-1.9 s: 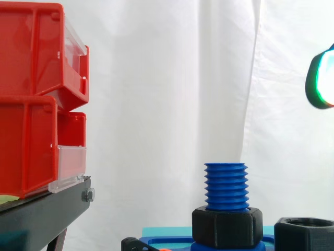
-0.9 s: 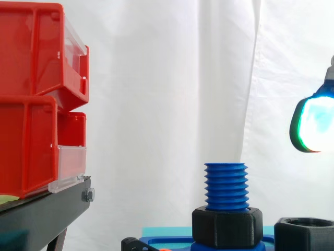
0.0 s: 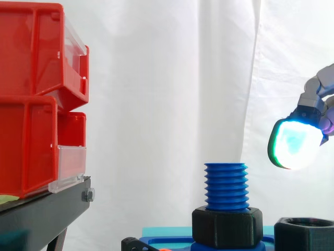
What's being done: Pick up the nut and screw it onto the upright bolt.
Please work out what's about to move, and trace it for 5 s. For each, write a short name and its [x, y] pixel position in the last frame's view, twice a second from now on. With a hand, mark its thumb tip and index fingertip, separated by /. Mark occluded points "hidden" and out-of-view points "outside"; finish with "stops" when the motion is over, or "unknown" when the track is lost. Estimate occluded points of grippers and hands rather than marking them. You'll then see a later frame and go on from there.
black hex nut: [309, 238] [309, 238] [309, 238] [309, 238] [310, 238] [313, 239] [326, 241] [332, 233] [333, 182] [291, 104] [236, 71]
five-fingered robot hand: [333, 165]/[288, 162] [333, 180]/[279, 178] [333, 186]/[277, 183] [333, 204]/[272, 204] [333, 214]/[272, 214] [333, 226]/[274, 223] [333, 240]/[286, 229] [333, 227]/[293, 224] [333, 171]/[294, 184] [298, 86]/[251, 118] [247, 51]/[196, 88]

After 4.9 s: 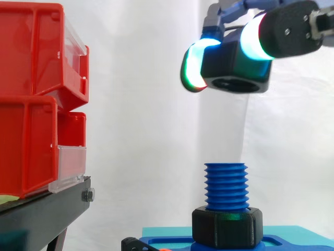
black hex nut: [237, 65] [232, 98] [226, 131] [222, 157] [224, 158] [226, 153] stops
five-fingered robot hand: [248, 44]/[197, 83] [241, 79]/[193, 110] [234, 114]/[188, 137] [228, 142]/[185, 161] [232, 142]/[188, 168] [237, 139]/[186, 163] [239, 139]/[186, 159] [240, 139]/[188, 161] [240, 138]/[191, 163] [242, 138]/[194, 169] [244, 139]/[196, 174]

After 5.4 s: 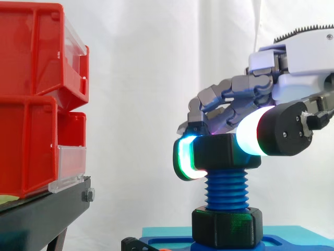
black hex nut: [226, 152] [226, 152] [226, 152] [226, 152] [226, 152] [226, 155] [228, 160] [227, 163] stops
five-fingered robot hand: [244, 136]/[194, 172] [237, 115]/[173, 153] [226, 61]/[160, 131] [222, 22]/[162, 126] [228, 32]/[174, 140] [229, 49]/[184, 148] [225, 61]/[198, 153] [224, 68]/[208, 153] [220, 46]/[186, 128] [216, 24]/[156, 109] [231, 42]/[154, 134]

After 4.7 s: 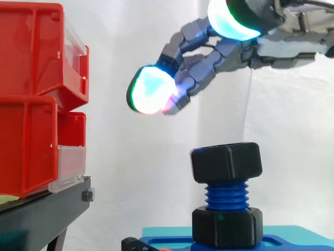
black hex nut: [226, 163] [226, 163] [226, 163] [228, 164] [232, 170] [226, 170] [226, 170] [226, 170] [229, 171] [229, 170] [225, 172]
five-fingered robot hand: [216, 19]/[146, 107] [241, 58]/[159, 153] [241, 76]/[169, 161] [241, 89]/[181, 166] [239, 81]/[197, 158] [235, 64]/[189, 143] [232, 52]/[165, 130] [243, 62]/[170, 145] [245, 74]/[183, 156] [245, 90]/[207, 162] [244, 88]/[219, 157]

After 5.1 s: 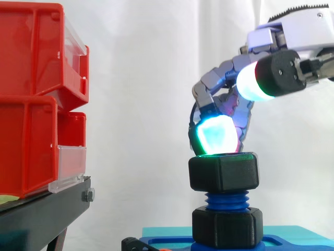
five-fingered robot hand: [243, 85]/[220, 155] [232, 44]/[174, 121] [234, 55]/[159, 131] [235, 63]/[165, 140] [242, 76]/[179, 152] [245, 86]/[196, 159] [244, 100]/[207, 163] [243, 103]/[224, 164] [234, 73]/[219, 138] [228, 45]/[189, 123] [226, 56]/[163, 136]

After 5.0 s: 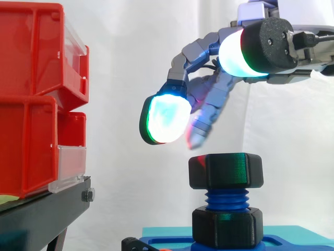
five-fingered robot hand: [226, 56]/[163, 136] [229, 79]/[144, 141] [237, 97]/[148, 157] [244, 111]/[153, 168] [248, 120]/[160, 175] [246, 122]/[172, 179] [246, 122]/[184, 179] [246, 122]/[204, 181] [242, 108]/[199, 168] [229, 68]/[167, 136] [224, 43]/[147, 129]

